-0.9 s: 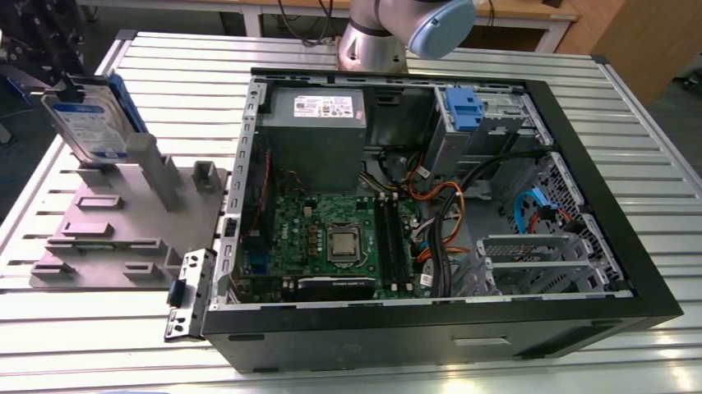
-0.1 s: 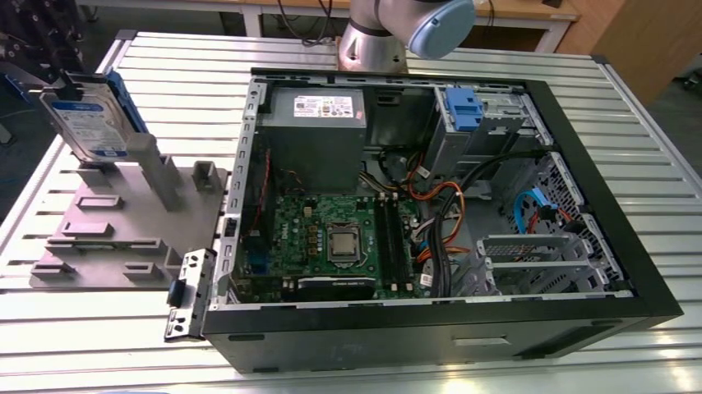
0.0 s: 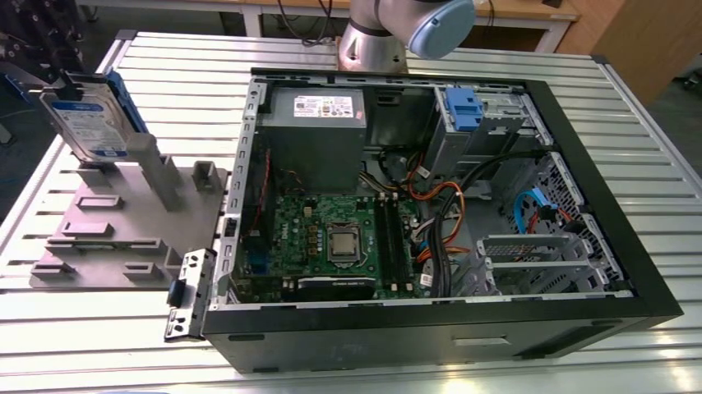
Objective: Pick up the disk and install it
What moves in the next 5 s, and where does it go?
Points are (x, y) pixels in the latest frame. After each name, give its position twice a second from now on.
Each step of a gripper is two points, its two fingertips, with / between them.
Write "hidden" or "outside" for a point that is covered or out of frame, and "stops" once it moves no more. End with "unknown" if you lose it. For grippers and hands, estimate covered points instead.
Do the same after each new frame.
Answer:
hard disk in blue caddy: (95, 121) (95, 120) (94, 117) (92, 114) (90, 110) (88, 109) (87, 107) (85, 104) (84, 101) stops
black robot gripper: (69, 97)/(75, 85) (68, 96)/(73, 84) (66, 93)/(71, 81) (63, 90)/(68, 78) (60, 86)/(66, 74) (59, 84)/(64, 72) (57, 81)/(62, 69) (54, 78)/(60, 66) (52, 76)/(57, 63) (50, 73)/(56, 61) (48, 70)/(54, 58)

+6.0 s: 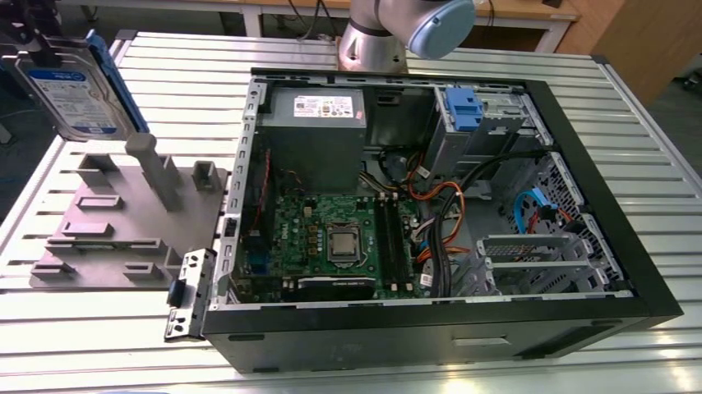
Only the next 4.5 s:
hard disk in blue caddy: (80, 93) (76, 85) (71, 76) (71, 75) (70, 74) (68, 72) stops
black robot gripper: (45, 65)/(50, 53) (39, 55)/(44, 43) (32, 44)/(37, 32) (31, 42)/(37, 30) (30, 41)/(36, 29) (29, 39)/(34, 27) (28, 37)/(33, 25) stops

